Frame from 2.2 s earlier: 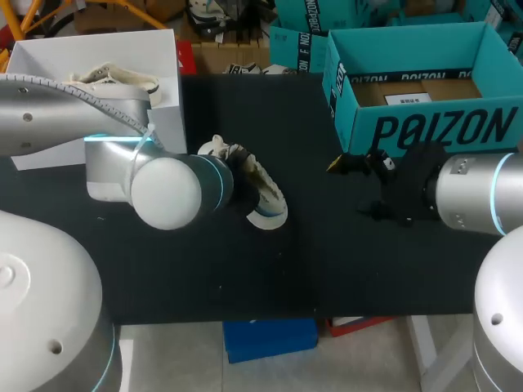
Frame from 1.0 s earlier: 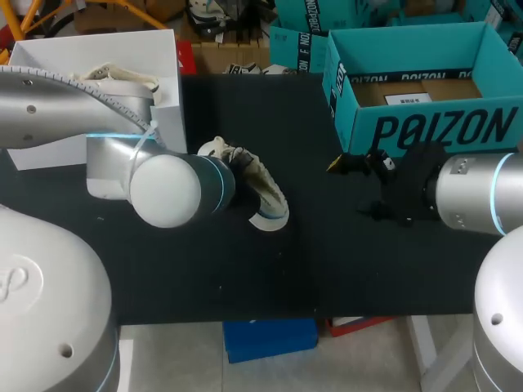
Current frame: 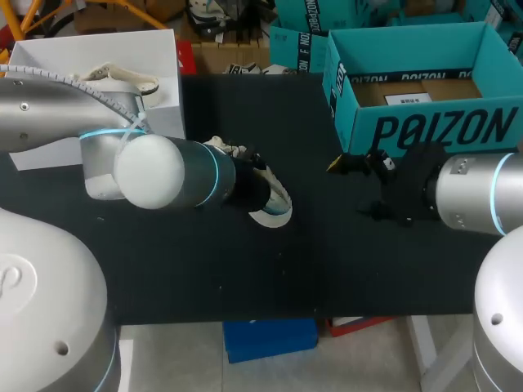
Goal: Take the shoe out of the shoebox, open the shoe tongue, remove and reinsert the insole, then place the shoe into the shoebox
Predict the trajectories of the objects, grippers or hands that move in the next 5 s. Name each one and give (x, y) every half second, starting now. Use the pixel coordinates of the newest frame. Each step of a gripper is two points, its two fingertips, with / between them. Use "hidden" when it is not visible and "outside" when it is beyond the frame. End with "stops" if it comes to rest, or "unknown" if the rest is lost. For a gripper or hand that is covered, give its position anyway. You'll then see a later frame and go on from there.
black and cream canvas sneaker: (246, 182) (246, 182) (246, 181) (245, 178) (245, 177) (245, 177) (245, 177) (245, 177) (245, 177) (245, 177) (253, 174)
cream insole with blue edge: (252, 185) (251, 184) (252, 182) (251, 179) (251, 178) (251, 177) (251, 177) (251, 177) (251, 177) (251, 177) (259, 174)
robot's left gripper: (265, 165)/(252, 186) (259, 170)/(252, 182) (259, 180)/(258, 181) (250, 174)/(249, 175) (246, 172)/(245, 173) (249, 169)/(248, 171) (261, 154)/(245, 182) (246, 155)/(223, 189) (239, 176)/(226, 190) (241, 172)/(232, 180) (256, 162)/(255, 163)

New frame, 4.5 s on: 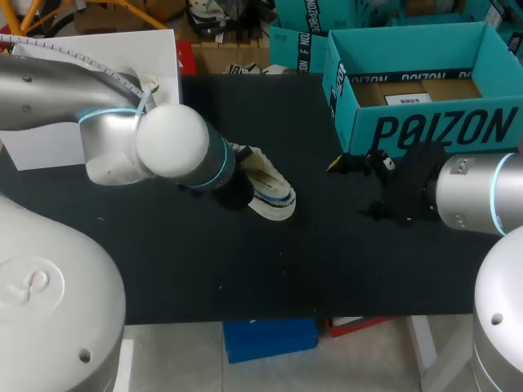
robot's left gripper: (241, 172)/(232, 180) (256, 162)/(255, 163) (251, 157)/(250, 158) (243, 156)/(242, 156) (237, 165)/(234, 167) (255, 152)/(234, 175) (261, 157)/(239, 183) (258, 181)/(254, 185) (258, 185)/(258, 185) (254, 180)/(254, 180) (249, 161)/(249, 163)

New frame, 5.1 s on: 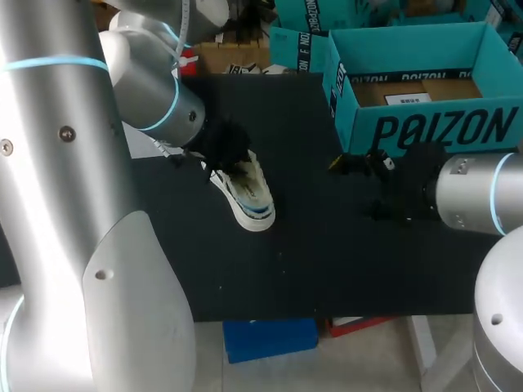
robot's left gripper: (250, 158)/(248, 165) (254, 143)/(244, 179) (251, 147)/(253, 181) (257, 124)/(274, 154) (273, 85)/(296, 111) (279, 88)/(296, 118) (291, 96)/(302, 131) (297, 112)/(290, 151) (288, 100)/(291, 139) (275, 96)/(295, 127) (266, 100)/(299, 117)

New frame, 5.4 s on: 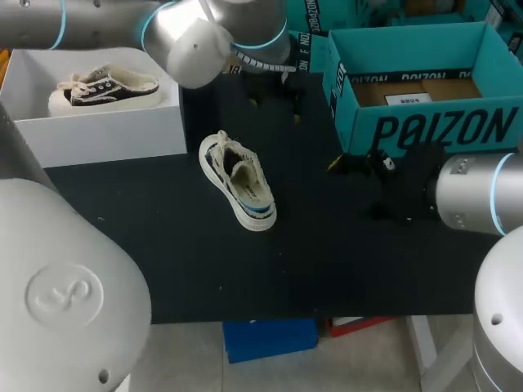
robot's left gripper: (263, 97)/(297, 109) (278, 108)/(297, 125) (287, 129)/(298, 142) (283, 143)/(302, 164) (283, 147)/(299, 174) (267, 165)/(283, 188) (257, 189)/(258, 190) (251, 202)/(251, 202) (251, 203)/(251, 203) (258, 202)/(258, 202) (261, 205)/(261, 205)

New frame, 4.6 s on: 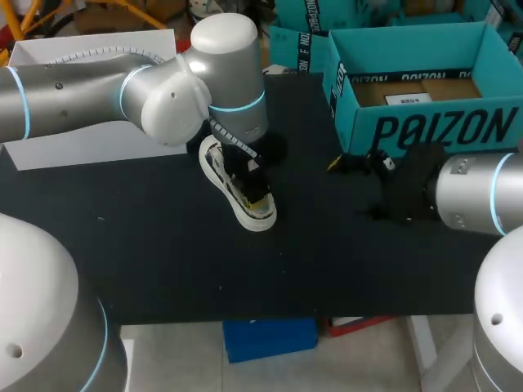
robot's left gripper: (259, 203)/(259, 203) (262, 203)/(263, 203) (246, 187)/(265, 204) (226, 176)/(257, 196) (225, 177)/(258, 194) (221, 174)/(262, 176) (204, 166)/(245, 160) (175, 173)/(216, 162) (164, 175)/(205, 162) (169, 172)/(209, 158) (197, 157)/(226, 144)

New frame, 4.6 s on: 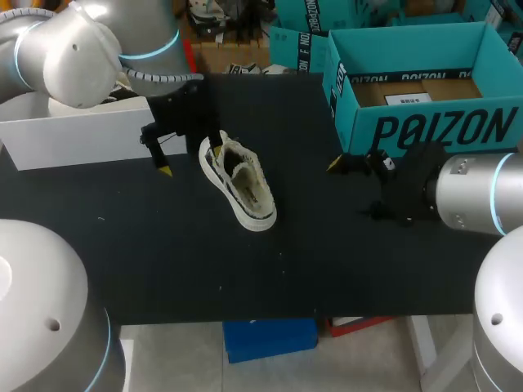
robot's left gripper: (177, 168)/(216, 152) (204, 154)/(227, 143) (231, 149)/(231, 149) (238, 157)/(238, 157) (244, 162)/(244, 162) (217, 143)/(217, 143) (185, 156)/(185, 156) (179, 160)/(180, 160) (159, 163)/(192, 158) (155, 163)/(196, 157) (155, 163)/(196, 157)
robot's right gripper: (332, 168)/(356, 202) (332, 168)/(356, 202) (332, 168)/(356, 202) (332, 168)/(356, 202) (332, 168)/(356, 202) (332, 168)/(356, 202) (332, 168)/(356, 202) (332, 168)/(356, 202) (320, 154)/(352, 178) (293, 149)/(333, 153) (292, 159)/(329, 144)

